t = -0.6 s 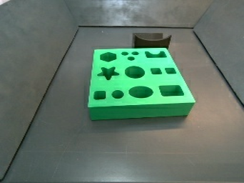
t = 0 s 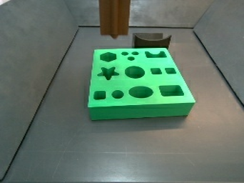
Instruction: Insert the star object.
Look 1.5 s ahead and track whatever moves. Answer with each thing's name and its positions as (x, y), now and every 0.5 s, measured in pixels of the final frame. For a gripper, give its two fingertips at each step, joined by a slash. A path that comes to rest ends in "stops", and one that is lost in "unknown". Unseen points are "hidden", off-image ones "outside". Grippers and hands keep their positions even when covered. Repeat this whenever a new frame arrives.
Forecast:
brown star-shaped peg: (114, 9) (116, 29) (111, 48) (110, 55)
robot gripper: outside (104, 11)/(127, 11) (101, 32)/(122, 32) (99, 40)/(119, 40)

